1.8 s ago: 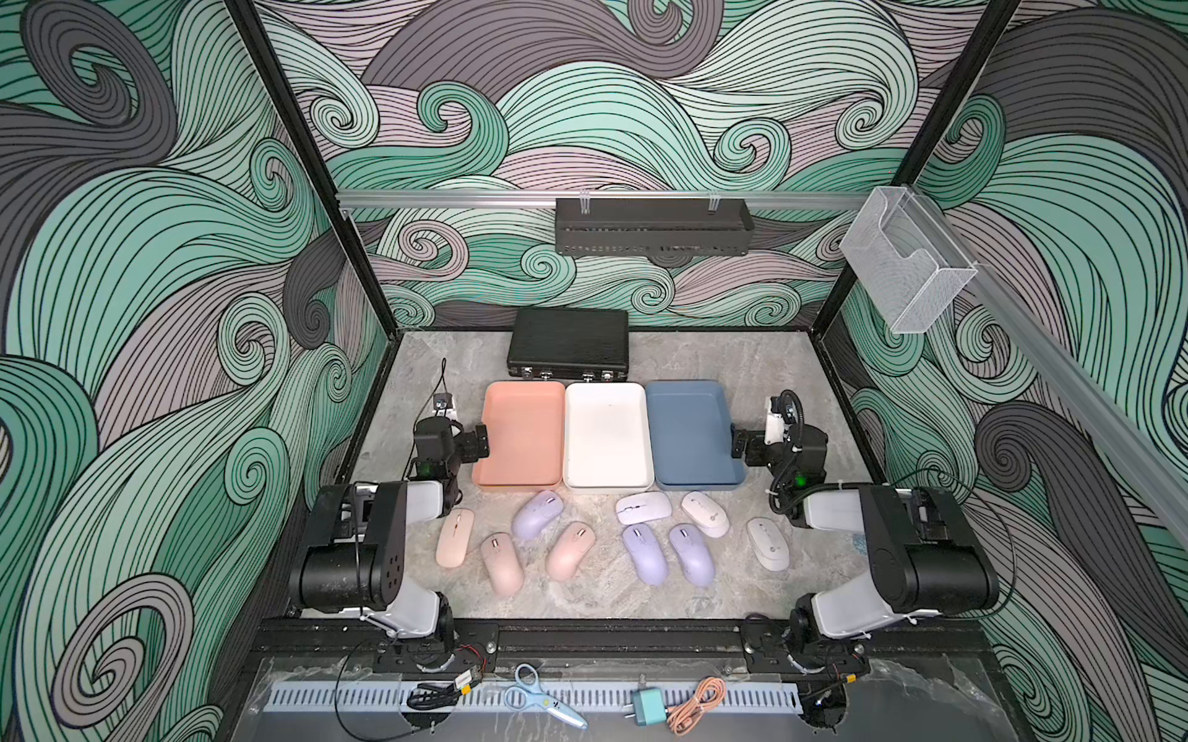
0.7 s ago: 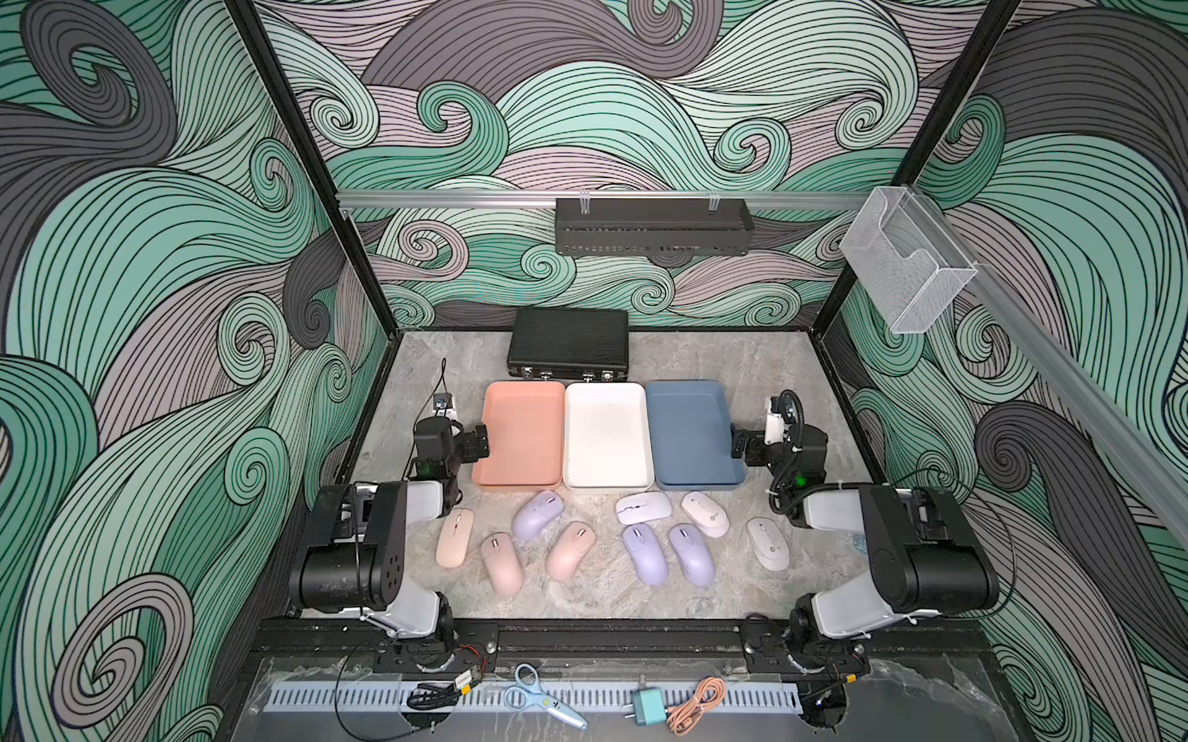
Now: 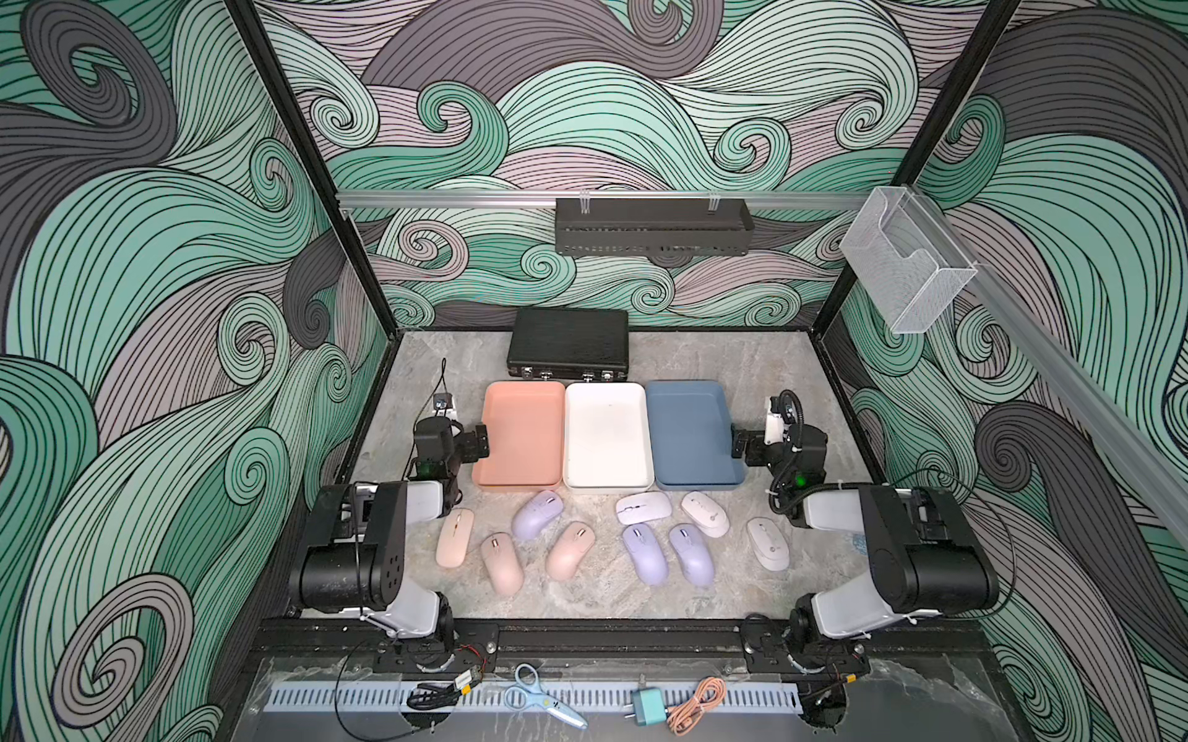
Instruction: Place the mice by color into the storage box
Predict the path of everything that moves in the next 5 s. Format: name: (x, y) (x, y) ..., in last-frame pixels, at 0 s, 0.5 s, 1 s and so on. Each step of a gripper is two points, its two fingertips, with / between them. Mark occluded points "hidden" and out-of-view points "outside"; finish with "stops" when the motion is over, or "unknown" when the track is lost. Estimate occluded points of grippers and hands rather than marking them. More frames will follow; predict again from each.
robot's left gripper: (438, 430)/(481, 426) (438, 430)/(481, 426) (446, 396)/(489, 396) (401, 306)/(438, 275) (508, 363)/(530, 337) (563, 413)/(580, 384) (556, 412)/(572, 382) stops
robot's right gripper: (732, 426)/(774, 424) (732, 426)/(774, 424) (745, 407)/(789, 409) (806, 355)/(844, 377) (716, 469)/(737, 470) (666, 541)/(696, 532) (629, 542)/(662, 530) (625, 555)/(657, 541) (633, 562)/(660, 550) (637, 561)/(662, 548) (642, 529)/(668, 517)

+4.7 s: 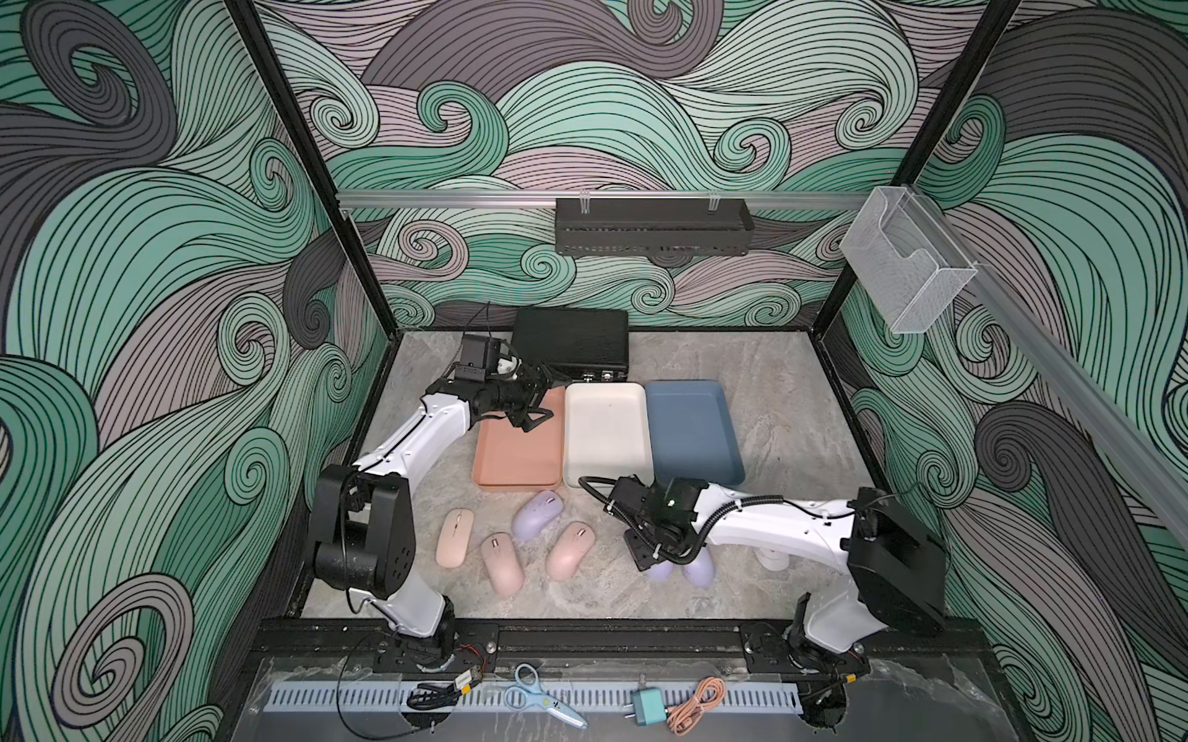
purple mouse: (653, 553) hidden (685, 429) (685, 412) (681, 408) (674, 414) (668, 414) stops
robot's right gripper: (638, 555)/(663, 543) (658, 491)/(685, 483) (670, 429)/(696, 424) (671, 410)/(695, 407) (668, 407)/(692, 404) (661, 420)/(683, 418) (654, 418)/(676, 416) (651, 416)/(675, 414) (651, 410)/(676, 409) (676, 418)/(696, 415) (676, 430)/(696, 428)

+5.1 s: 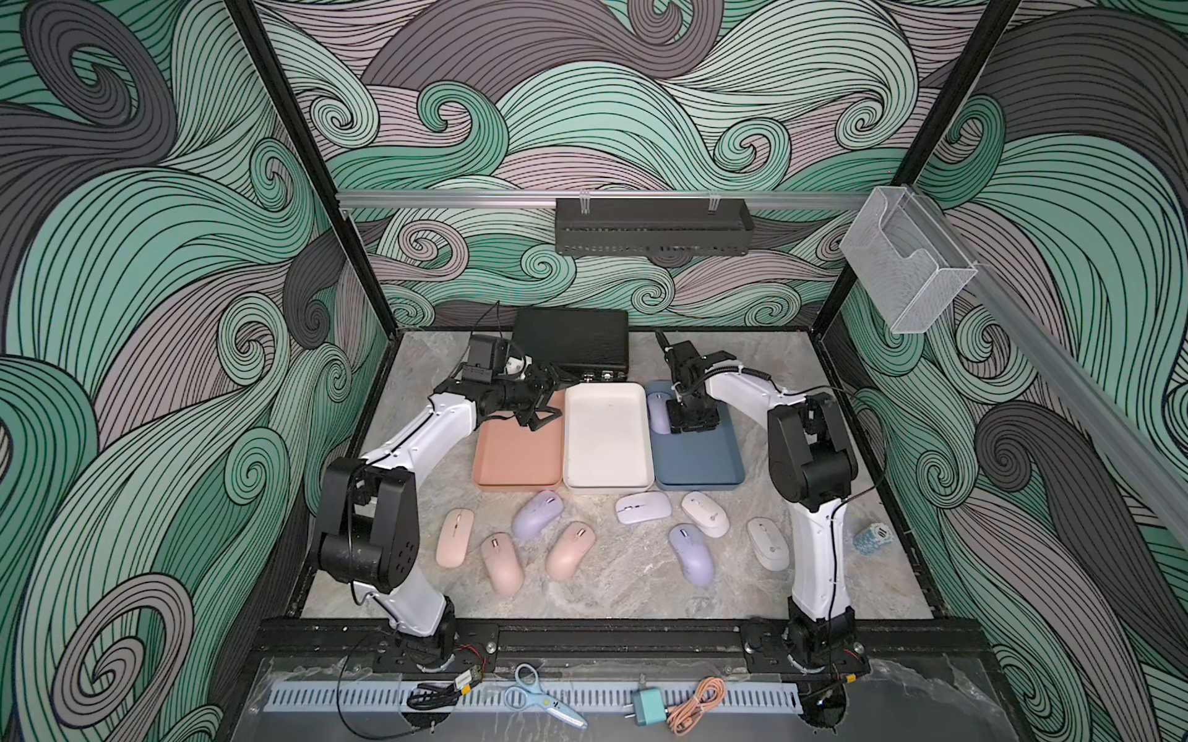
purple mouse: (691, 553) (691, 553) (691, 553) (691, 553) (691, 553) (691, 553) (691, 553) (691, 553) (691, 554) (687, 551) (678, 532)
robot's left gripper: (563, 412)/(579, 383) (563, 412)/(579, 383) (574, 412)/(592, 385) (570, 405)/(591, 380) (573, 408)/(599, 386) (575, 418)/(601, 395) stops
robot's right gripper: (675, 432)/(696, 429) (681, 430)/(705, 427) (714, 460)/(744, 459) (718, 476)/(753, 475) (712, 501)/(743, 497) (711, 509)/(745, 503) (693, 535)/(725, 527) (679, 563)/(713, 553) (675, 565)/(703, 556) (675, 567)/(700, 557) (661, 546)/(687, 536)

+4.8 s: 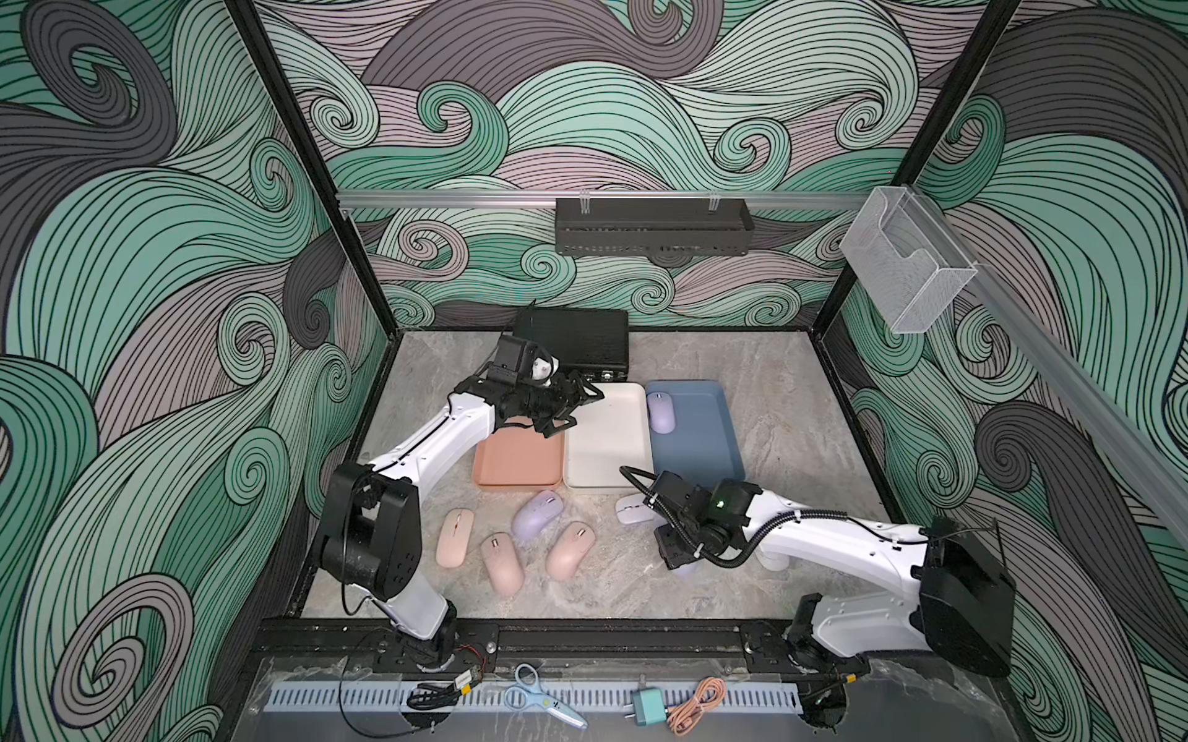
purple mouse: (681, 545) (673, 512) (664, 479) (682, 448) (697, 426) (695, 415) stops
robot's left gripper: (578, 421)/(603, 397) (567, 419)/(593, 393) (538, 406)/(569, 379) (541, 406)/(572, 380) (551, 407)/(579, 380) (551, 407)/(579, 380) (549, 404)/(576, 377) (549, 404)/(576, 377) (548, 403)/(575, 376) (545, 402)/(572, 374) (518, 392)/(545, 363)
robot's right gripper: (663, 554)/(689, 545) (654, 523)/(680, 511) (649, 497)/(675, 486) (672, 453)/(698, 446) (689, 427)/(714, 425) (681, 414)/(704, 410) (681, 414)/(704, 410) (680, 418)/(703, 414) (678, 417)/(703, 415) (688, 392)/(715, 392) (664, 438)/(693, 432)

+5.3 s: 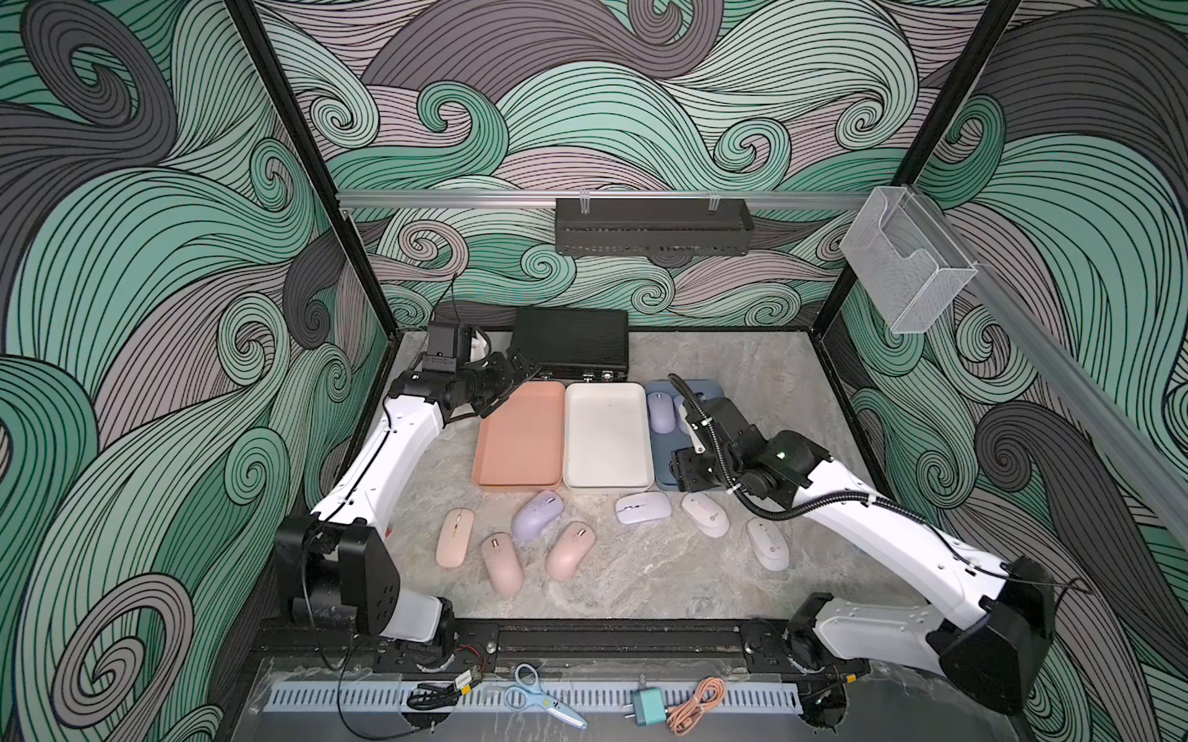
robot's left gripper: (509, 394)/(539, 366) (498, 477)/(535, 453) (503, 528)/(547, 504) (511, 517)/(554, 498) (519, 511)/(563, 496) (541, 526)/(584, 513) (537, 517)/(580, 513) (531, 516)/(575, 517) (486, 458)/(533, 441) (433, 489)/(470, 453) (429, 493)/(462, 453)
robot's right gripper: (671, 467)/(702, 460) (682, 479)/(716, 472) (681, 487)/(718, 478) (685, 493)/(724, 483) (689, 496)/(729, 487) (685, 500)/(723, 490) (683, 499)/(718, 491) (683, 499)/(716, 492) (602, 513)/(633, 505) (533, 535)/(571, 526) (539, 527)/(576, 521)

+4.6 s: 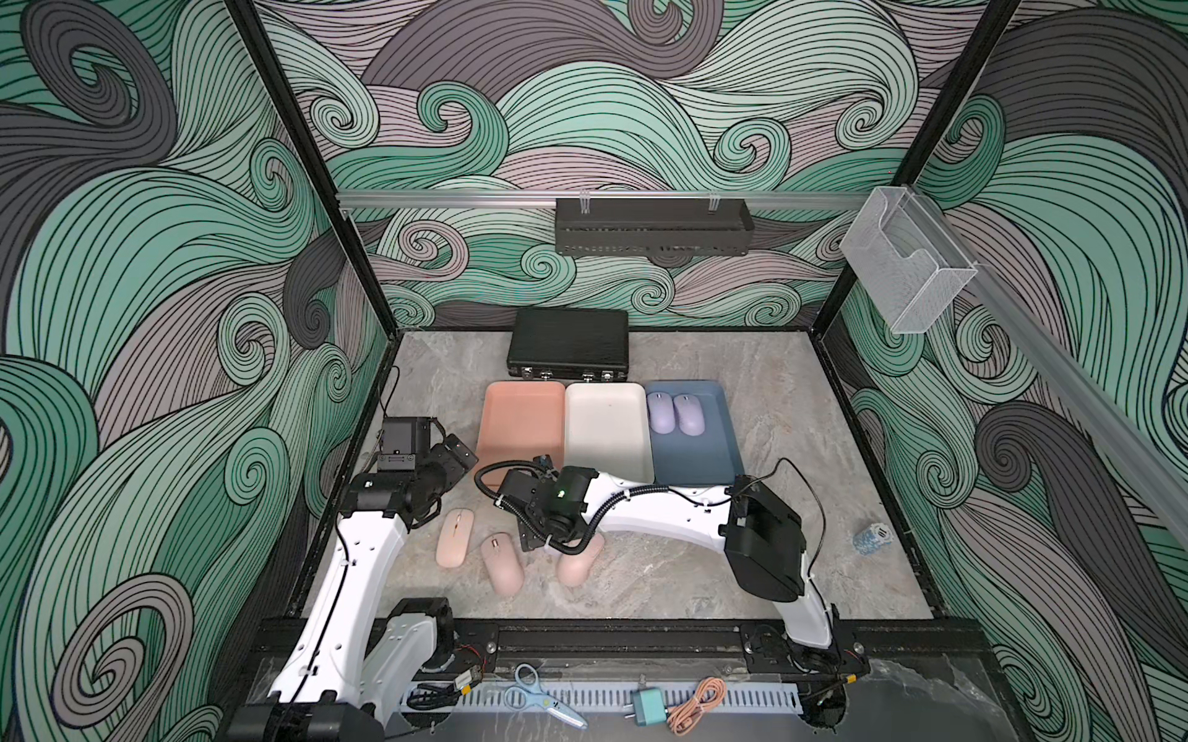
purple mouse: hidden (555, 525) (551, 522) (547, 520) (603, 474) (664, 431) (677, 443) (673, 449) stops
robot's left gripper: (433, 491)/(469, 453) (430, 493)/(463, 453) (436, 499)/(468, 458) (435, 487)/(466, 446) (437, 471)/(468, 432) (501, 422)/(534, 394) (508, 399)/(541, 374) stops
robot's right gripper: (531, 533)/(569, 524) (539, 524)/(576, 519) (539, 522)/(566, 518) (529, 518)/(556, 512) (548, 492)/(576, 485) (662, 411)/(689, 411) (661, 442)/(685, 440) (657, 453)/(680, 452) (653, 450)/(679, 449) (655, 450)/(683, 449) (711, 424)/(735, 424)

